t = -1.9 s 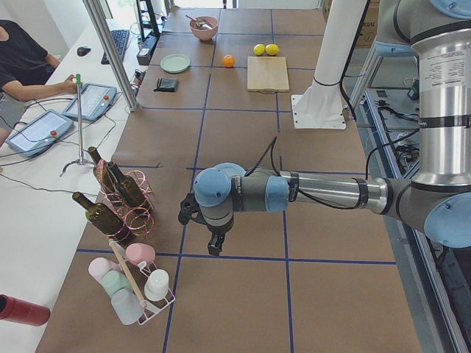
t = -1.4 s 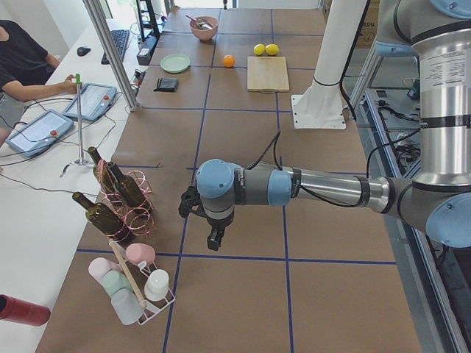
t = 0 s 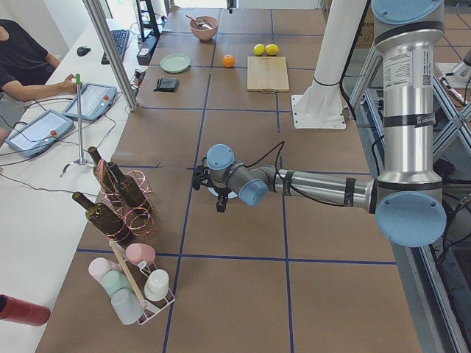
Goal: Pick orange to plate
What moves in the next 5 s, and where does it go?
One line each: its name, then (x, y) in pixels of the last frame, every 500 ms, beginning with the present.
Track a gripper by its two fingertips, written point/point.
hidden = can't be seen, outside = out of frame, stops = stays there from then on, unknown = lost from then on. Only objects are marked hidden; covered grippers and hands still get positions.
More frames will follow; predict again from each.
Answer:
light blue plate: (226, 181) (226, 181) (226, 180) (226, 179) (224, 163) (222, 128) (233, 112) (236, 108) stops
robot's left gripper: (223, 209)/(228, 189) (225, 203)/(228, 186) (225, 203)/(228, 189) (227, 202)/(229, 193) (226, 188)/(227, 188) (220, 137)/(220, 137) (236, 117)/(236, 117) (239, 120)/(239, 119) (236, 115)/(236, 107) (234, 116)/(232, 100) (233, 114)/(232, 98)
robot's right gripper: (231, 15)/(230, 11) (232, 15)/(230, 11) (233, 16)/(231, 12) (233, 16)/(231, 12) (232, 15)/(231, 12) (232, 15)/(230, 12) (232, 15)/(229, 13) (232, 18)/(230, 15) (229, 26)/(228, 23) (225, 46)/(226, 40) (230, 59)/(230, 51)

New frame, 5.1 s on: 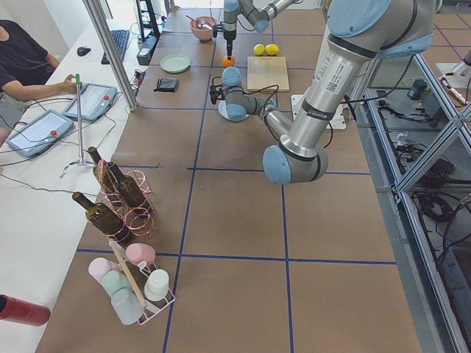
orange: (229, 61) (229, 61) (229, 61) (227, 62) (225, 64) (228, 80) (230, 90) (232, 99) (234, 106) stops
robot's left gripper: (233, 114)/(232, 98) (233, 114)/(232, 98) (233, 112)/(232, 95) (225, 111)/(225, 93) (216, 139)/(220, 120) (211, 169)/(220, 152) (212, 180)/(220, 162) (212, 182)/(220, 163) (212, 181)/(220, 163) (208, 186)/(216, 167) (193, 227)/(205, 206)
robot's right gripper: (230, 60)/(230, 52) (230, 64)/(230, 55) (230, 65)/(230, 57) (230, 67)/(230, 59) (226, 70)/(227, 63) (227, 85)/(230, 80) (234, 104)/(237, 97) (234, 110)/(237, 104) (235, 112)/(238, 104) (235, 87)/(238, 80) (228, 40)/(230, 35)

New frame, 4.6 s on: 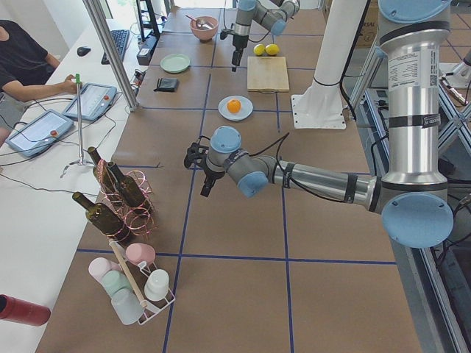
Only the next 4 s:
robot's left gripper: (205, 194)/(213, 174) (193, 238)/(205, 216) (202, 255)/(211, 229) (203, 256)/(212, 230) (209, 260)/(217, 233) (207, 258)/(217, 232) (210, 251)/(219, 226) (214, 249)/(221, 224) (216, 249)/(223, 224)
robot's right gripper: (234, 72)/(237, 66) (226, 29)/(227, 25) (226, 14)/(224, 9) (228, 9)/(227, 4) stops

